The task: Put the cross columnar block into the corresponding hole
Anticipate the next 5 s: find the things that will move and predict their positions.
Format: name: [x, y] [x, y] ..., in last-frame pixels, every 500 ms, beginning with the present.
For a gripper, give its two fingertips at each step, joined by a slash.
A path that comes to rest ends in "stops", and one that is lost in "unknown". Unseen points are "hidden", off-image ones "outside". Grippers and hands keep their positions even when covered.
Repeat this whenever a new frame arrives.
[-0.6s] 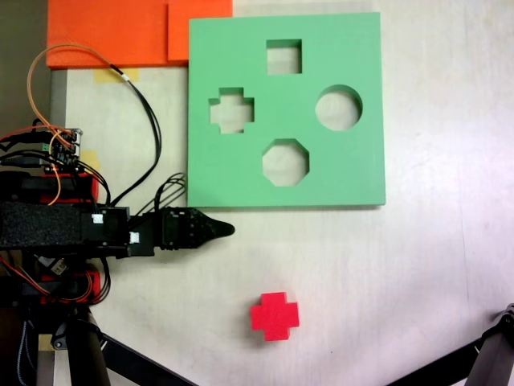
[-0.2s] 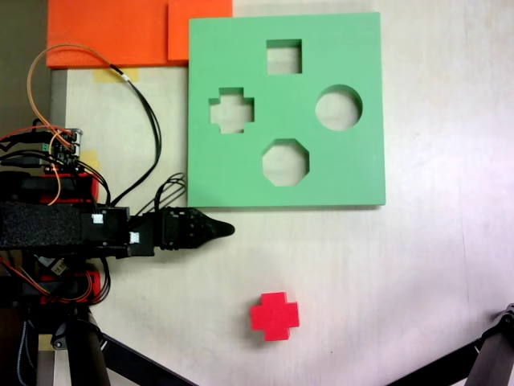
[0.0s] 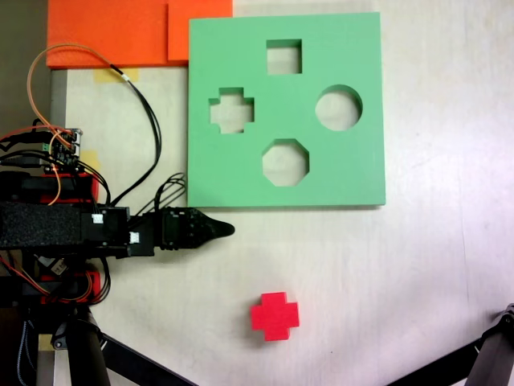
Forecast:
red cross-shaped block: [275, 316] [275, 316] [275, 316] [275, 316] [275, 316] [275, 316] [275, 316] [275, 316] [269, 315] [263, 244] [239, 149]
black robot gripper: [232, 230]/[234, 230] [221, 243]/[220, 265] [207, 251]/[205, 293] [199, 250]/[196, 298] [237, 273]/[234, 326] [275, 296]/[272, 354] [278, 301]/[277, 356] [276, 304]/[275, 331] [270, 302]/[267, 330] [263, 229]/[260, 257] [238, 134]/[235, 161]

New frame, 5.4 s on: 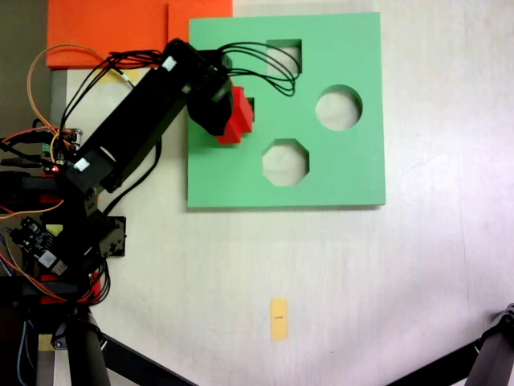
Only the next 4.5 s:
red cross-shaped block: [226, 113] [226, 102] [228, 102] [228, 104] stops
black robot gripper: [226, 98]/[223, 125] [225, 87]/[222, 114] [227, 87]/[225, 114] [229, 88]/[228, 122] [243, 106]/[245, 149] [299, 190]/[308, 215] [301, 243]/[307, 251] [252, 244]/[254, 244] [233, 240]/[234, 241] [232, 240]/[234, 241]

